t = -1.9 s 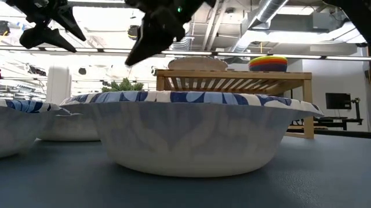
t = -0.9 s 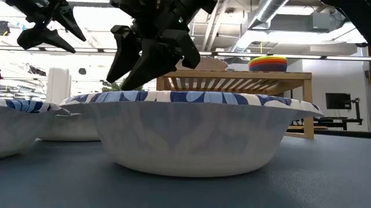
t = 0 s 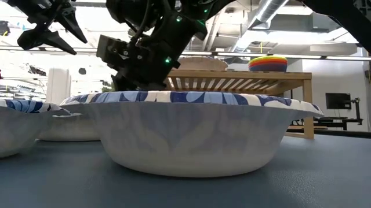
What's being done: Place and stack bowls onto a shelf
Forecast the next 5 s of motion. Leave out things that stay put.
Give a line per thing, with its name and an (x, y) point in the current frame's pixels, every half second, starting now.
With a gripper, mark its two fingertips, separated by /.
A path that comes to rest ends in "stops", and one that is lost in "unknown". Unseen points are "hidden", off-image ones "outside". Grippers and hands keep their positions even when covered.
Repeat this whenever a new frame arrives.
white paper bowl with blue pattern: (74, 121) (72, 68) (104, 28) (157, 6) (191, 18) (195, 45) (198, 55) (198, 60) stops
robot's left gripper: (77, 53)/(86, 43) (77, 53)/(86, 43) (78, 53)/(86, 44) (65, 49)/(74, 40) (48, 53)/(56, 43) (59, 75)/(66, 64) (61, 75)/(68, 63) (61, 76)/(67, 64) (61, 76)/(67, 64) (67, 101)/(74, 90) (81, 81)/(82, 67)
robot's right gripper: (116, 130)/(110, 121) (107, 89)/(106, 89) (139, 42)/(139, 42) outside (200, 16)/(200, 16) (206, 45)/(206, 45) (210, 53)/(209, 52) (212, 44)/(209, 44) outside/(214, 9) (210, 13)/(201, 28) (196, 43)/(188, 58)

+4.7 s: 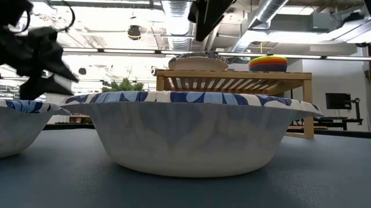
white paper bowl with blue pattern: (191, 132) (191, 132) (191, 132) (191, 132) (192, 117) (193, 101) (187, 132) (187, 132) (195, 127) (203, 123) (207, 79)
robot's left gripper: (74, 92)/(78, 80) (86, 74)/(87, 62) (91, 56)/(89, 42) (75, 35)/(57, 19) (49, 25)/(15, 4) (59, 42)/(31, 23) (73, 53)/(52, 38) stops
robot's right gripper: (207, 26)/(199, 41) (195, 56)/(188, 70) (184, 51)/(180, 66) (173, 47)/(170, 64) (170, 67)/(168, 83) (175, 101)/(171, 115) (182, 103)/(177, 118) (183, 109)/(178, 120) (181, 114)/(180, 117) (192, 111)/(192, 111) (208, 52)/(208, 52)

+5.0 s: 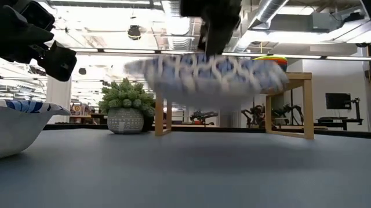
white paper bowl with blue pattern: (208, 81) (203, 48) (200, 40) (198, 56) stops
robot's right gripper: (207, 57)/(207, 57) (212, 2)/(212, 2) (223, 28)/(223, 28) (219, 48)/(221, 50) (216, 22)/(220, 30) outside (127, 16)/(120, 27) (78, 44)/(63, 42) (40, 96)/(22, 82) (39, 98)/(20, 83) (45, 135)/(36, 118)

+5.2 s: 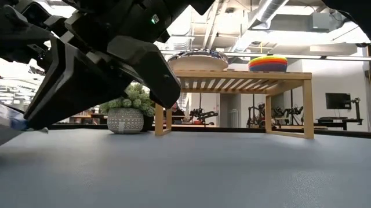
white paper bowl with blue pattern: (1, 122) hidden hidden hidden hidden (6, 92) (4, 106) (3, 120) (3, 125) (7, 125) (7, 125)
robot's left gripper: (72, 54)/(52, 38) (71, 54)/(53, 36) (18, 3)/outside outside outside outside (61, 32)/outside (3, 23)/outside outside outside (52, 85)/(40, 63)
robot's right gripper: (34, 125)/(31, 119) (66, 132)/(66, 131) (98, 140)/(98, 140) (109, 146)/(109, 144) (112, 147)/(111, 146) (132, 148)/(132, 147) (142, 87)/(142, 87) (37, 19)/(38, 22) (33, 54)/(42, 59) (60, 70)/(64, 73) (56, 45)/(67, 57)

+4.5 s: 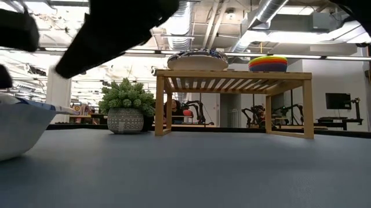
white paper bowl with blue pattern: (7, 125) (7, 125) (7, 125) (7, 125) (7, 125) (2, 124) (1, 122) (17, 117) (57, 109) (97, 101) (120, 101)
robot's left gripper: outside (52, 85)/(40, 63) (46, 38)/(33, 10) (43, 52)/(34, 29) (45, 55)/(36, 32) (47, 55)/(39, 33) outside outside outside (6, 139)/(5, 109) (61, 128)/(61, 101)
robot's right gripper: (60, 70)/(64, 73) (56, 45)/(67, 57) (33, 34)/(18, 35) (23, 69)/(5, 62) (38, 113)/(20, 99) (31, 104)/(26, 94) (37, 102)/(37, 102) (53, 114)/(53, 114) (91, 79)/(91, 79) (191, 69)/(190, 69) (241, 85)/(240, 88)

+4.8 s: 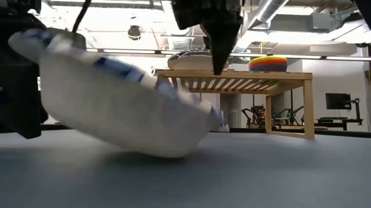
white paper bowl with blue pattern: (122, 96) (117, 107) (113, 119) (109, 128) (109, 128) (109, 128) (109, 128) (142, 72) (136, 86) (109, 128) (109, 128)
robot's left gripper: (44, 127)/(43, 97) (73, 129)/(77, 103) (30, 66)/(36, 28) outside outside outside outside outside outside outside (18, 3)/outside
robot's right gripper: (219, 72)/(219, 74) (239, 66)/(244, 76) (177, 40)/(190, 62) (184, 82)/(201, 98) (186, 84)/(202, 100) (192, 91)/(208, 106) (189, 90)/(204, 106) (171, 117)/(188, 133) (183, 111)/(185, 113) (190, 90)/(198, 99) (189, 108)/(211, 127)

